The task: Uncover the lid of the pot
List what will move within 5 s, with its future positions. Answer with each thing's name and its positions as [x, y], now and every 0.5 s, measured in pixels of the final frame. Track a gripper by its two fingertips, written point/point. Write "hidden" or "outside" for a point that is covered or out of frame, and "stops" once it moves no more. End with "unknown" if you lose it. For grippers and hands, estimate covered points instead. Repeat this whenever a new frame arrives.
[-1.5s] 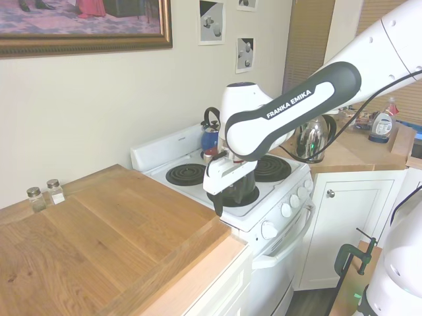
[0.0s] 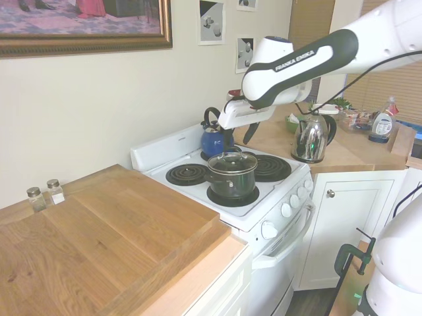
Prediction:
glass pot lid: [232, 163] [232, 163] [232, 163] [232, 162] [232, 162] [233, 152] [217, 150] [189, 170] [166, 200] [151, 221] [148, 226]
robot gripper: [226, 150]/[245, 144] [227, 152]/[240, 147] [229, 154]/[236, 151] [230, 155]/[233, 153] [231, 154]/[234, 153] [233, 144]/[235, 143] [215, 141]/[218, 140] [185, 161]/[189, 159] [160, 194]/[165, 191] [149, 215]/[154, 211] [149, 219]/[154, 216]

